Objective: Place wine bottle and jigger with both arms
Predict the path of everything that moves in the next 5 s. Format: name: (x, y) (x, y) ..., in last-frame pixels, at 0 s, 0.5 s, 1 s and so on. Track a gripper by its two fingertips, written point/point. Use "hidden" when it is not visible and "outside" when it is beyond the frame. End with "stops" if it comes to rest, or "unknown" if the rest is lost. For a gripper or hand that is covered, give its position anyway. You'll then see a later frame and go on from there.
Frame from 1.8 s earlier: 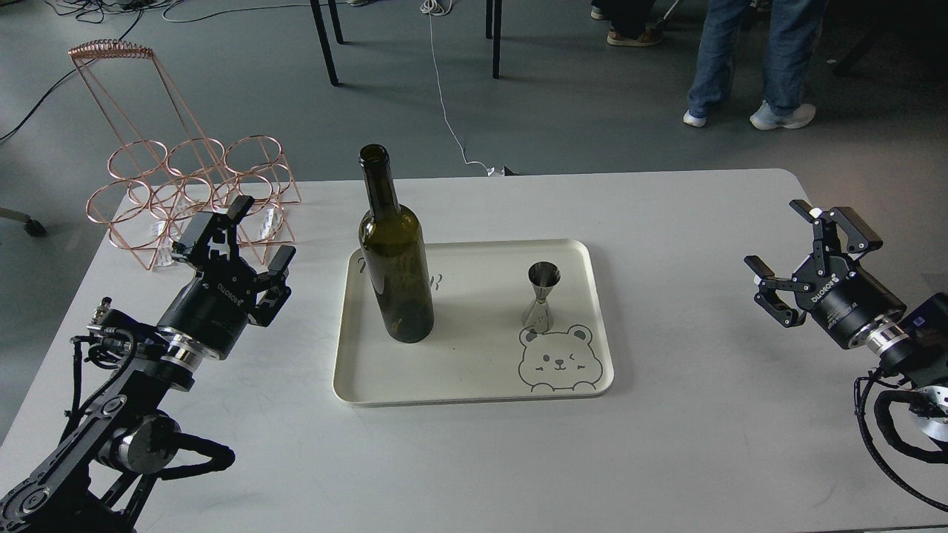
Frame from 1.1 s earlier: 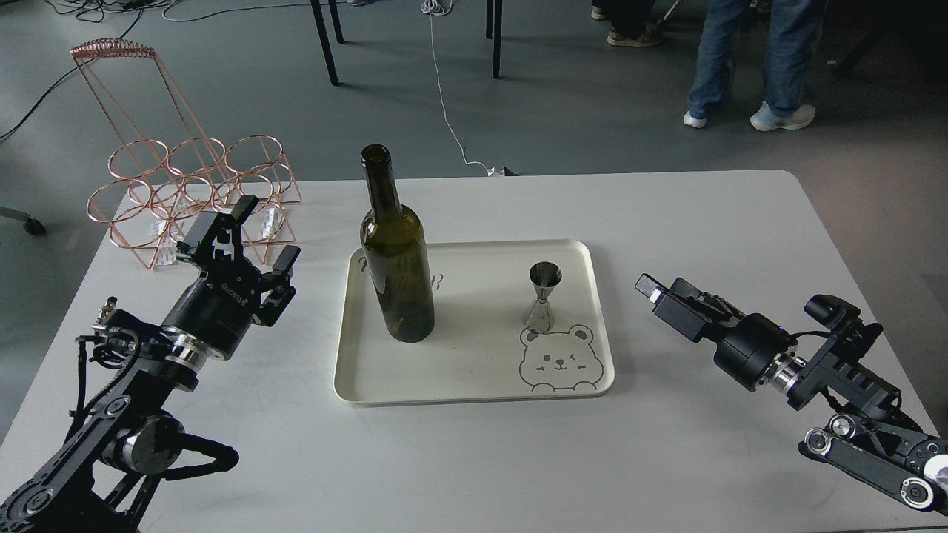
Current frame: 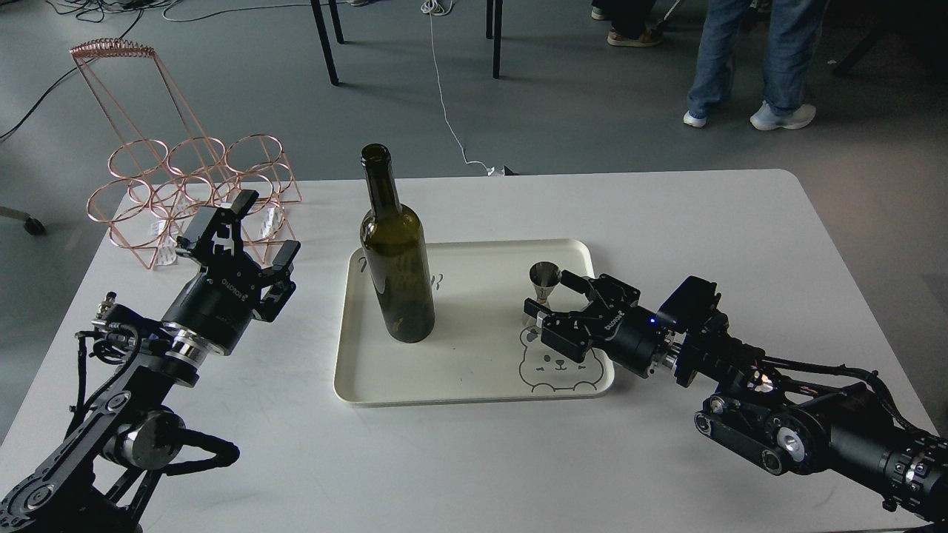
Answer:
steel jigger: (542, 298) (543, 287) (543, 272) (662, 210) (744, 242) (753, 269) (747, 275) stops
robot's left gripper: (256, 196)/(297, 242) (251, 192)/(293, 239) (250, 191)/(293, 238) (250, 191)/(293, 237) (253, 192)/(295, 239) (254, 191)/(297, 238) (254, 192)/(296, 238) (254, 191)/(296, 237) (254, 190)/(296, 237) (206, 165)/(254, 211) (247, 152)/(249, 177)
robot's right gripper: (528, 304)/(558, 281) (522, 296)/(534, 286) (528, 280)/(537, 274) (638, 188)/(648, 184) (746, 231)/(758, 230) (744, 260)/(757, 259) (732, 262)/(753, 261) (714, 275)/(757, 270) (808, 286)/(859, 274) (740, 192)/(757, 219) (679, 173)/(658, 229)

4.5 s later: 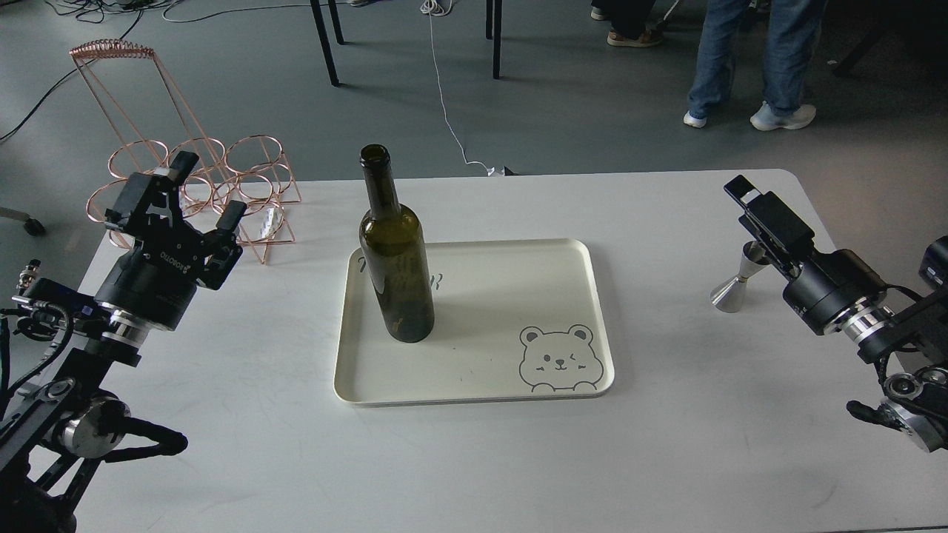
dark green wine bottle: (396, 256) (396, 256) (396, 256) (396, 256) (397, 257) (399, 257) (394, 235) (341, 100) (240, 76) (211, 86) (212, 102)
robot's left gripper: (193, 157)/(242, 203) (263, 168)/(255, 182) (362, 217)/(321, 165) (391, 217)/(351, 171) (416, 203)/(376, 161) (423, 198)/(400, 173) (423, 178)/(418, 172) outside outside outside outside
robot's right gripper: (733, 182)/(745, 214) (678, 175)/(657, 231) (677, 179)/(656, 234) (678, 188)/(657, 242) (678, 189)/(657, 244) (677, 190)/(657, 244) (672, 197)/(652, 251) stops

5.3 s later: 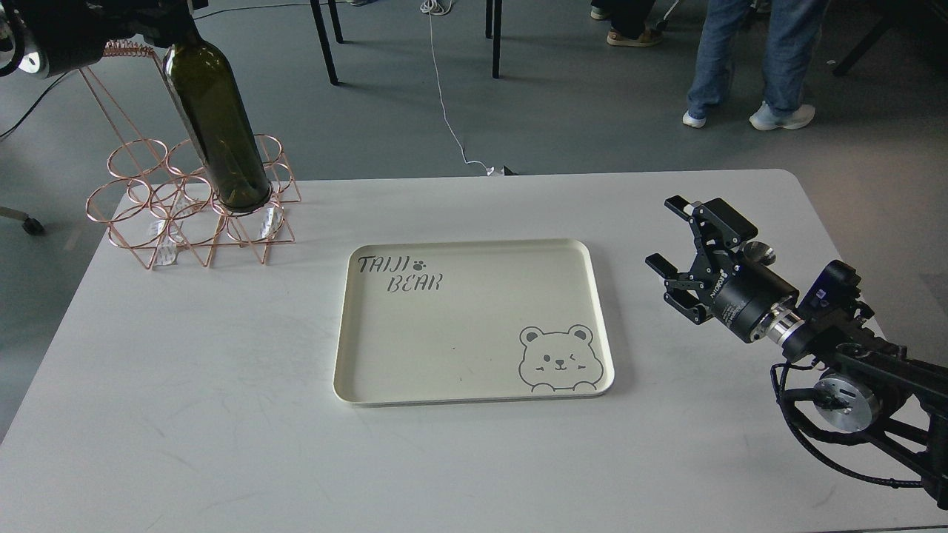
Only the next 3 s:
dark green wine bottle: (213, 111) (219, 126) (224, 145) (232, 162) (231, 171) stops
robot's left gripper: outside (212, 14)/(202, 11) (209, 46)/(198, 44) (221, 79)/(209, 76) (232, 84)/(186, 74) outside outside
robot's right gripper: (672, 201)/(652, 255) (672, 205)/(652, 258) (672, 208)/(652, 261) (671, 208)/(652, 261) (670, 209)/(651, 262) (671, 209)/(651, 262) (651, 199)/(628, 252)

